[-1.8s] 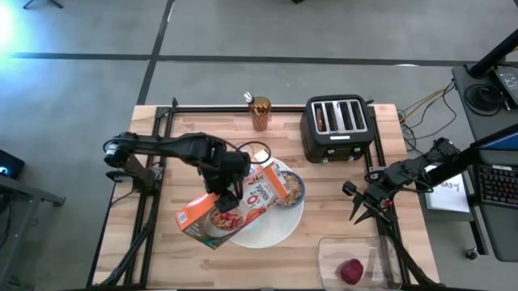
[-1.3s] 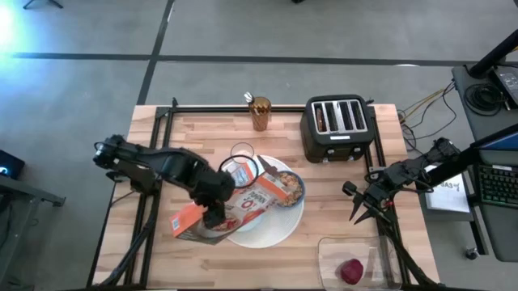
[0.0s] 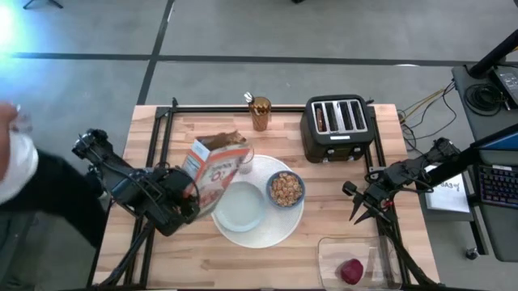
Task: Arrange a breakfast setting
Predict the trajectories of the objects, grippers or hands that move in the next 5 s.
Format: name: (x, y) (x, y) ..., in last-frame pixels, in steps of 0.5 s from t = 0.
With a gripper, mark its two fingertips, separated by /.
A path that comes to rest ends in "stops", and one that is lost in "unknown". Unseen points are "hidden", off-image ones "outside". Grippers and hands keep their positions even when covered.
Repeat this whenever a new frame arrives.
orange cereal box: (206, 179) (198, 160) (191, 144) (185, 134) (179, 127) (171, 120) (166, 115) stops
robot's left gripper: (189, 186)/(199, 196) (184, 167)/(194, 175) (182, 154)/(192, 160) (179, 148)/(190, 153) (174, 140)/(185, 144) (168, 133)/(180, 135) (164, 129)/(177, 129) (161, 130)/(173, 129) (161, 129)/(172, 128) (159, 130)/(175, 129) (160, 132)/(178, 131)

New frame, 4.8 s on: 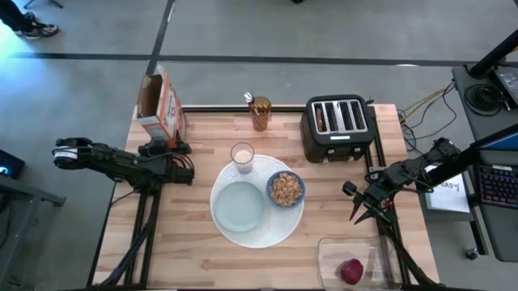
robot's left gripper: (160, 131)/(178, 130) (160, 131)/(178, 130) (157, 126)/(176, 125) (149, 113)/(170, 113) (133, 94)/(156, 95) (147, 92)/(171, 98) (187, 131)/(206, 146) (198, 168)/(210, 183) (197, 170)/(205, 180) (198, 171)/(198, 172) (193, 165)/(193, 165)

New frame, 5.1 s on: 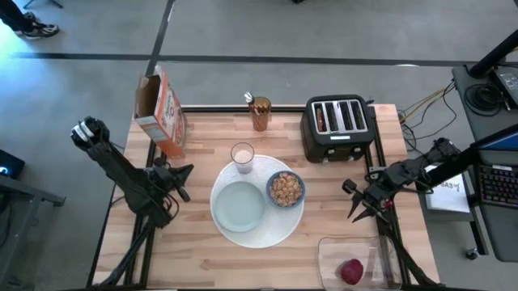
robot's right gripper: (352, 222)/(349, 220) (347, 214)/(344, 210) (334, 178)/(333, 176) (335, 176)/(334, 174) (350, 158)/(351, 156) (348, 151)/(349, 149) (349, 142)/(352, 139) (348, 144)/(350, 140) (351, 141)/(353, 136) (352, 143)/(354, 139) (350, 138)/(351, 133)

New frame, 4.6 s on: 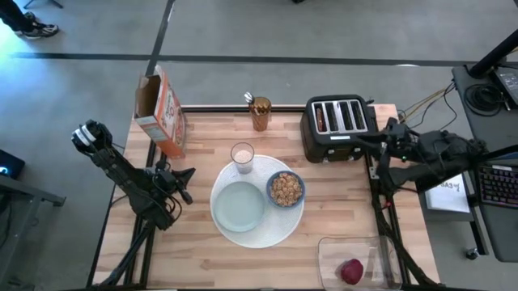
robot's right gripper: (349, 144)/(350, 139) (351, 138)/(352, 133) (349, 148)/(351, 143) (347, 147)/(348, 144) (330, 148)/(331, 144) (331, 143)/(333, 139) (336, 127)/(338, 124) (321, 119)/(324, 117) (319, 112)/(325, 110) (314, 116)/(320, 113) (317, 115)/(320, 114)

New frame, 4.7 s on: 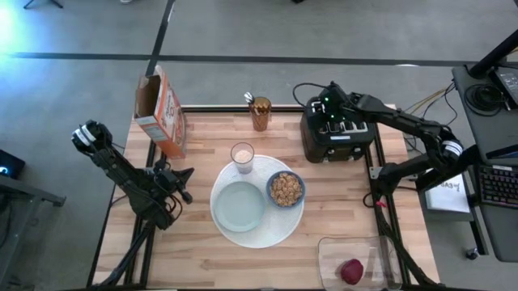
slice of brown toast: (320, 120) (317, 122) (314, 124) (302, 141) (272, 185) (250, 206) (244, 210) (241, 210) (238, 213) stops
robot's right gripper: (315, 116)/(320, 114) (319, 115)/(319, 115) (318, 110)/(318, 110) (308, 130)/(308, 130) (275, 182)/(275, 182) (251, 202)/(251, 202) (240, 209)/(240, 209) (238, 209)/(238, 209) stops

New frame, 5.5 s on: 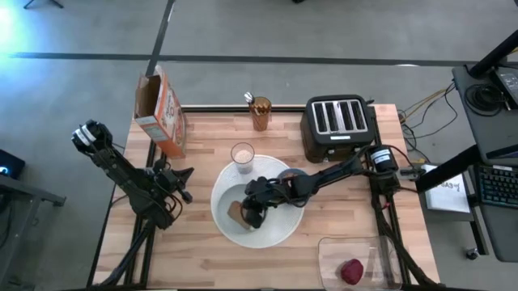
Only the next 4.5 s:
dark red fruit: (351, 271) (351, 271) (351, 271) (351, 271) hidden hidden hidden hidden (359, 263) (360, 262)
robot's right gripper: (238, 205)/(238, 205) (241, 200)/(243, 194) (272, 226)/(273, 220) (321, 254)/(324, 248) (353, 285)/(352, 274) (357, 288)/(353, 277) (352, 286)/(349, 275) outside/(352, 276) (355, 287)/(346, 271) outside/(352, 275)

